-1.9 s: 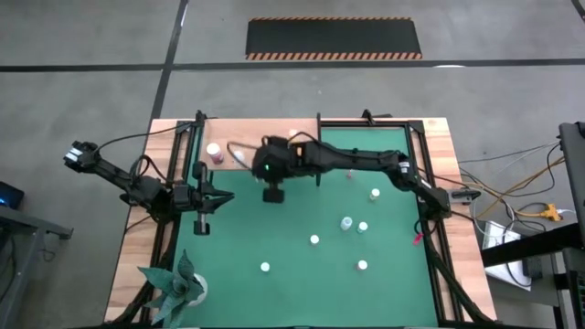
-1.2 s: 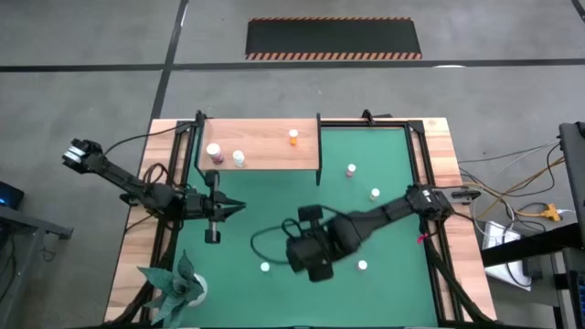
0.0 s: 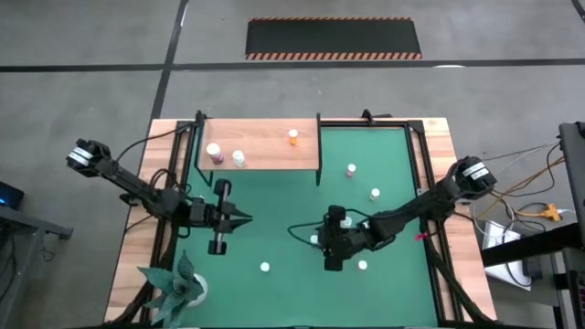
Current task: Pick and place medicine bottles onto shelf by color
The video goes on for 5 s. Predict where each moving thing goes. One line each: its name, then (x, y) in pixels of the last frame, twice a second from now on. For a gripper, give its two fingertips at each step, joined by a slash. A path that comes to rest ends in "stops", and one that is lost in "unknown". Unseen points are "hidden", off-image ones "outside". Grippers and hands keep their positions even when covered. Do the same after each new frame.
small yellow medicine bottle: (314, 240) (314, 240) (314, 240) (314, 239) (313, 237) (311, 236) (310, 236) (309, 234) (308, 230) (304, 213) (300, 196)
robot's left gripper: (252, 218)/(252, 219) (253, 215)/(253, 215) (253, 214)/(253, 215) (253, 214)/(253, 215) (258, 218)/(258, 218) (260, 217)/(260, 218) (260, 216)/(260, 217) (260, 210)/(260, 211) stops
robot's right gripper: (314, 244)/(315, 231) (314, 244)/(316, 229) (314, 246)/(315, 232) (312, 244)/(313, 234) (311, 238)/(312, 234) (311, 238)/(312, 234) (309, 238)/(310, 233) (308, 234)/(309, 229) (308, 231)/(308, 226) (302, 219)/(302, 214) (298, 202)/(299, 197)

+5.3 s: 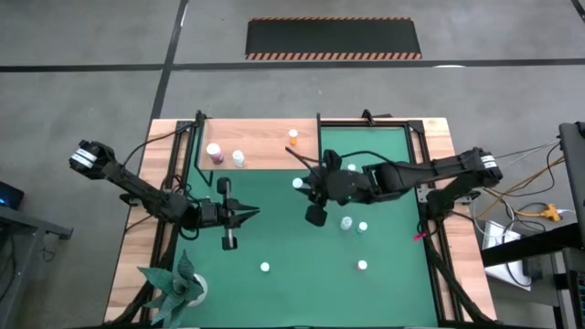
small yellow medicine bottle: (298, 186) (290, 167) (284, 159) (284, 158) (285, 159) (286, 159) (288, 157) (289, 155) (290, 155) stops
robot's right gripper: (297, 186)/(298, 181) (287, 166)/(289, 162) (284, 159)/(286, 156) (284, 158)/(287, 154) (285, 159)/(288, 155) (286, 160)/(289, 157) (287, 159)/(290, 155) (288, 154)/(292, 149) (287, 155)/(293, 148) (289, 152)/(295, 145) (292, 146)/(295, 142)

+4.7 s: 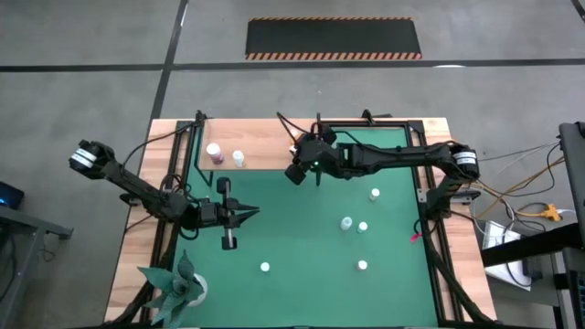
robot's left gripper: (259, 210)/(259, 210) (259, 210)/(259, 210) (259, 210)/(259, 211) (266, 220)/(266, 221) (267, 247)/(267, 261) (268, 261)/(267, 276) (266, 261)/(266, 275) (271, 265)/(271, 270) (279, 202)/(278, 209) (264, 127)/(265, 133) (268, 131)/(269, 137)
robot's right gripper: (291, 150)/(298, 142) (292, 145)/(293, 144) (303, 183)/(303, 183) (334, 239)/(334, 239) (340, 234)/(340, 234) stops

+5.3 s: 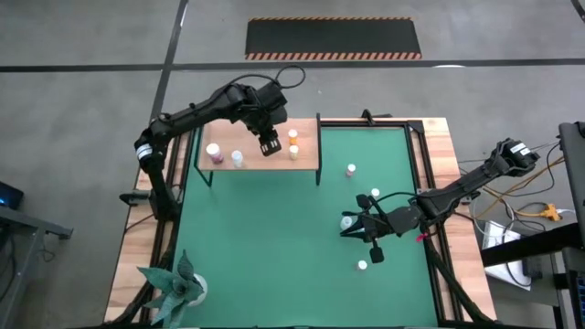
robot's left gripper: (271, 132)/(273, 137) (269, 135)/(271, 140) (269, 134)/(271, 142) (268, 131)/(271, 141) (270, 150)/(271, 152) (268, 145)/(268, 146) (270, 147)/(270, 147) (297, 222)/(297, 222) (290, 264)/(290, 264) (283, 247)/(283, 248) (268, 234)/(268, 235)
robot's right gripper: (340, 235)/(340, 235) (340, 235)/(340, 235) (340, 235)/(340, 235) (340, 235)/(340, 235) (340, 235)/(340, 235) (340, 235)/(340, 235) (340, 235)/(340, 235) (339, 229)/(339, 228) (343, 230)/(344, 221) (349, 231)/(351, 219) (343, 230)/(346, 219)

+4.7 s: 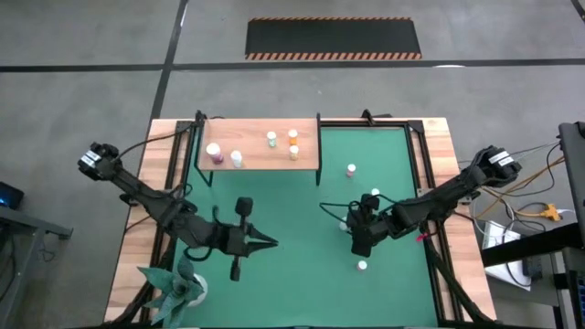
large white medicine bottle: (346, 224) (343, 224) hidden hidden hidden hidden (268, 156) stops
robot's left gripper: (278, 243)/(278, 243) (263, 231)/(263, 231) (260, 230)/(260, 230) (261, 231)/(261, 232) (261, 216)/(261, 216) (250, 209)/(250, 209) (246, 206)/(247, 207) stops
robot's right gripper: (347, 231)/(350, 219) (342, 228)/(345, 219) (340, 229)/(342, 220) (334, 231)/(336, 223) (300, 218)/(300, 209) (270, 189)/(270, 181) (269, 164)/(271, 157) (268, 163)/(270, 156) (269, 159)/(272, 148) (269, 153)/(272, 142) (263, 146)/(263, 146)

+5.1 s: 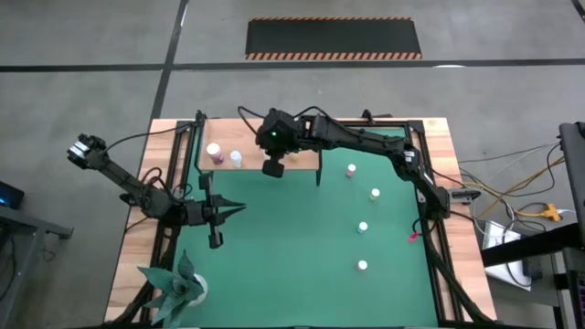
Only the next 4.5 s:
robot's left gripper: (245, 205)/(245, 206) (245, 205)/(245, 205) (245, 205)/(245, 205) (244, 204)/(244, 205) (250, 209)/(250, 210) (262, 221)/(262, 222) stops
robot's right gripper: (264, 146)/(264, 146) (266, 150)/(266, 150) (268, 153)/(268, 153) (280, 155)/(280, 155) (317, 208)/(317, 208) (355, 219)/(355, 218) (374, 234)/(375, 222) (365, 234)/(368, 223) (359, 230)/(360, 223) (341, 232)/(343, 226)

